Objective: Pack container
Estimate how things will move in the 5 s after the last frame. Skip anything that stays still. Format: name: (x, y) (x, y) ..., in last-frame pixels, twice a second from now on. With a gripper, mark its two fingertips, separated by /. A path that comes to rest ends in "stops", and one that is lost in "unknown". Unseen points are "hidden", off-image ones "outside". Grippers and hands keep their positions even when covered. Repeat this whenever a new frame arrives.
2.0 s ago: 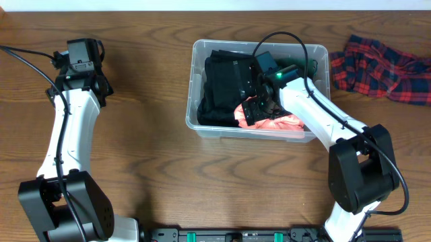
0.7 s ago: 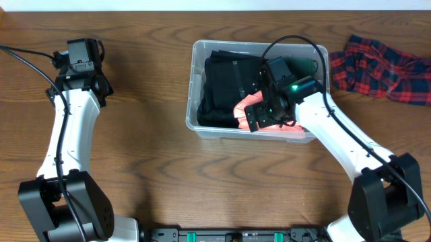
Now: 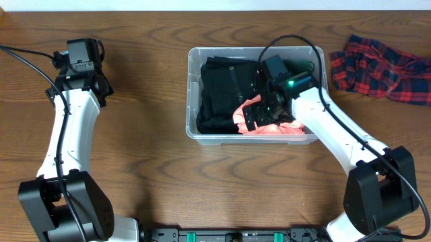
robot's right gripper: (246, 121)/(276, 115) (256, 106)/(256, 106) (254, 107)/(258, 106) (257, 105)/(259, 105) (271, 109)/(271, 109) (278, 131)/(278, 131) (272, 141)/(272, 141) (271, 142)/(271, 142) (269, 140)/(269, 140) stops

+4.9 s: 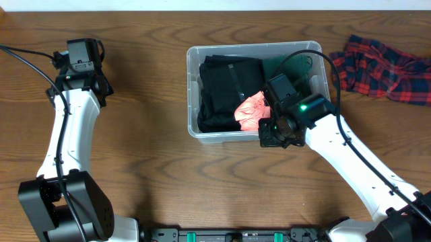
robot's right gripper: (269, 138)/(269, 138) (262, 138)/(262, 138) (248, 137)/(248, 137) (244, 136)/(244, 136) (237, 141)/(237, 141) (241, 140)/(241, 140) (238, 138)/(238, 138) (233, 136)/(233, 136) (296, 84)/(300, 84) (383, 51)/(383, 51) outside

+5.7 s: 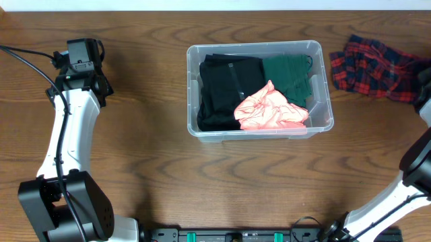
red and navy plaid garment: (381, 71) (381, 71) (381, 71) (380, 72) (378, 74) (376, 84) stops
robot's right gripper: outside outside outside (421, 72)/(421, 72) (412, 83)/(412, 83) (401, 101)/(401, 101) (403, 94)/(403, 94) outside outside (408, 106)/(427, 127) (410, 102)/(425, 128)

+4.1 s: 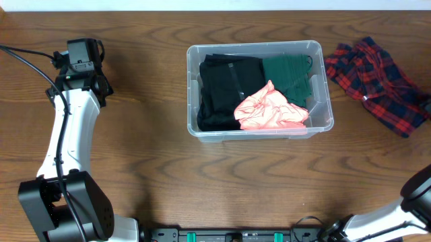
red and navy plaid garment: (375, 86) (375, 86) (375, 86) (375, 86) (375, 86) (374, 85) (368, 79) (365, 77) (356, 65) (344, 46) (331, 27)
robot's right gripper: (428, 105)/outside (408, 106)/(426, 127) (410, 101)/(424, 127) (408, 100)/(421, 123) (407, 104)/(420, 123) (406, 107)/(410, 114) (399, 102)/(400, 102) (393, 96)/(393, 96) (419, 71)/(419, 71) (418, 18)/(419, 18) (368, 14)/(369, 14)

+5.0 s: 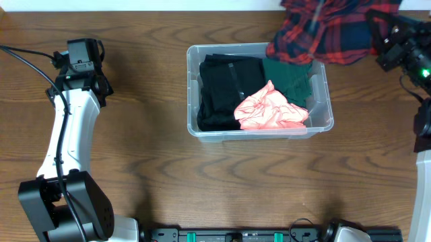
red and navy plaid garment: (331, 27) (282, 38) (233, 50) (224, 52) (219, 55) (216, 57) (216, 60) (223, 67) (230, 74) (238, 81) (245, 86)
robot's right gripper: (368, 14)/(369, 14) (304, 29)/(305, 29) (252, 36)/(252, 36) (238, 34)/(238, 33) (240, 37)/(240, 37) (239, 37)/(239, 36) (228, 43)/(228, 43) (233, 53)/(234, 53) (251, 64)/(252, 64) (272, 83)/(273, 83) (286, 83)/(286, 83)

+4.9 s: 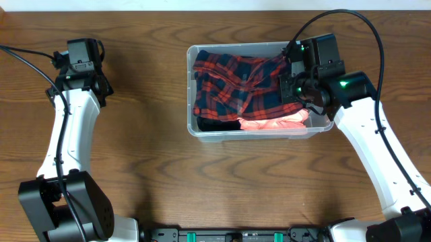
red and navy plaid garment: (245, 86) (247, 87) (249, 87) (253, 88) stops
robot's right gripper: (283, 84)/(283, 84) (292, 82)/(292, 82) (295, 84)/(295, 84) (296, 84)/(314, 81) (291, 75)/(326, 68) (268, 67)/(299, 56) (253, 67)/(253, 67) (235, 78)/(235, 78) (235, 73)/(235, 73) (269, 67)/(269, 67) (288, 82)/(288, 82)

